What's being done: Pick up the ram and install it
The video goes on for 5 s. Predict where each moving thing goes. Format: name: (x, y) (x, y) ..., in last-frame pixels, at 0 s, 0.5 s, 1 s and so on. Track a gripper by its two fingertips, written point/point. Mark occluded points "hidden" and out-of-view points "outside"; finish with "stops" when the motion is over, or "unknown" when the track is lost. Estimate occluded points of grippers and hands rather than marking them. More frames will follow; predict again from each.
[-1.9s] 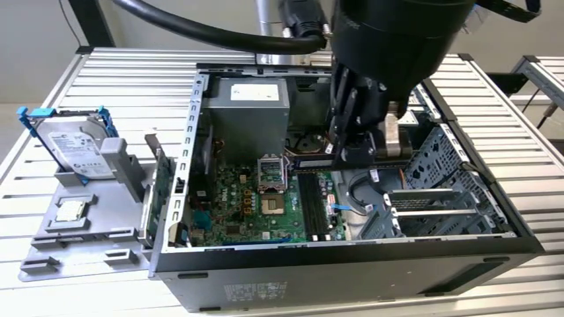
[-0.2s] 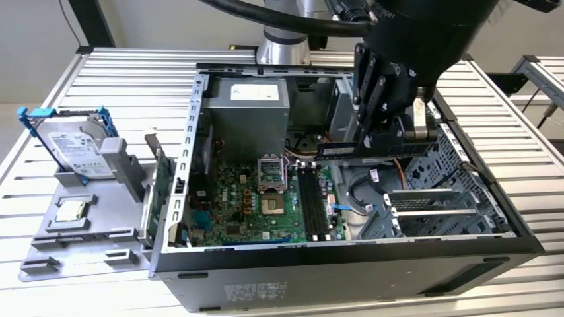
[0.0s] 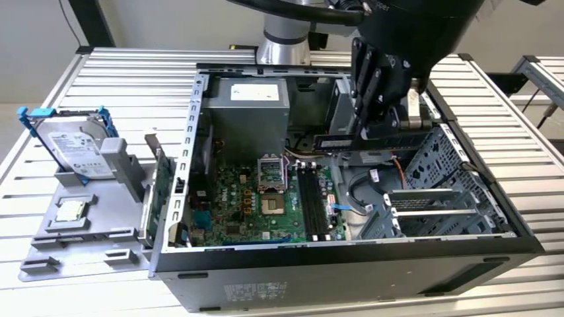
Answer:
blue RAM stick: (371, 142) (367, 132) (364, 126) (362, 124) (361, 121) (360, 118) (358, 115) (357, 112) (356, 109) stops
gripper: (359, 145)/(359, 145) (355, 134)/(355, 134) (353, 130)/(353, 130) (351, 127)/(351, 127) (349, 122)/(349, 122) (347, 118)/(347, 118) (346, 116)/(346, 116) (345, 114)/(345, 114) (343, 110)/(343, 110) stops

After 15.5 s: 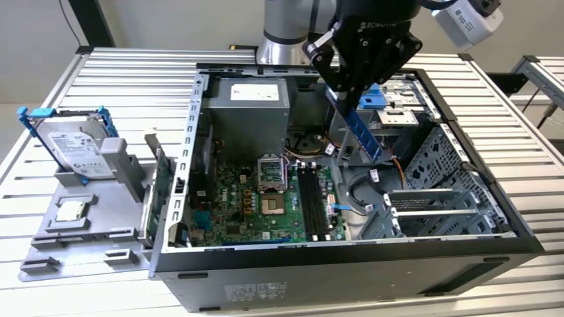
blue RAM stick: (352, 121) (352, 121) (351, 122) (350, 122) (353, 125) (356, 127) (359, 129) (361, 132) (362, 137) stops
gripper: (345, 112)/(345, 112) (345, 112)/(345, 112) (345, 112)/(345, 112) (344, 112)/(344, 112) (344, 112)/(344, 112) (345, 112)/(345, 112) (351, 114)/(351, 114) (356, 119)/(356, 119) stops

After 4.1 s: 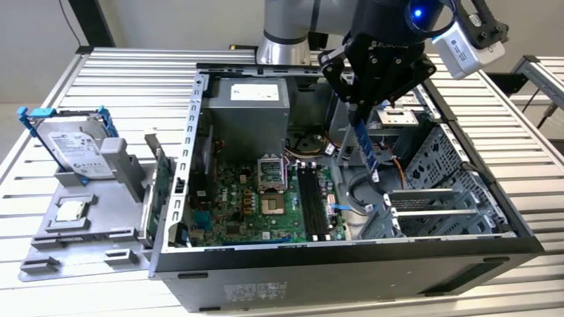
blue RAM stick: (362, 138) (362, 138) (362, 138) (362, 138) (362, 138) (361, 141) (360, 144) (359, 147) (358, 150) (356, 155) (355, 160)
gripper: (356, 123)/(356, 123) (356, 123)/(356, 123) (356, 123)/(356, 123) (356, 123)/(356, 123) (356, 124)/(356, 124) (354, 128)/(354, 128) (353, 133)/(353, 133) (352, 134)/(352, 134) (352, 135)/(352, 135) (350, 140)/(350, 140) (349, 144)/(349, 144)

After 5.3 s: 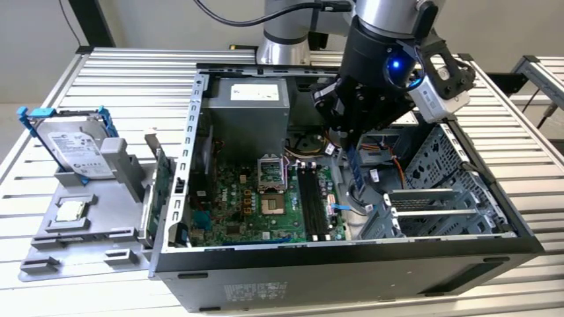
blue RAM stick: (353, 163) (352, 167) (350, 171) (348, 175) (346, 178) (344, 181) (341, 183) (339, 186) (335, 189) (331, 192) (328, 196)
gripper: (348, 146)/(348, 146) (347, 150)/(347, 150) (345, 154)/(345, 154) (344, 158)/(344, 158) (343, 162)/(343, 162) (341, 165)/(341, 165) (339, 168)/(339, 168) (336, 167)/(336, 167) (331, 163)/(331, 163) (329, 168)/(329, 168) (327, 179)/(327, 179)

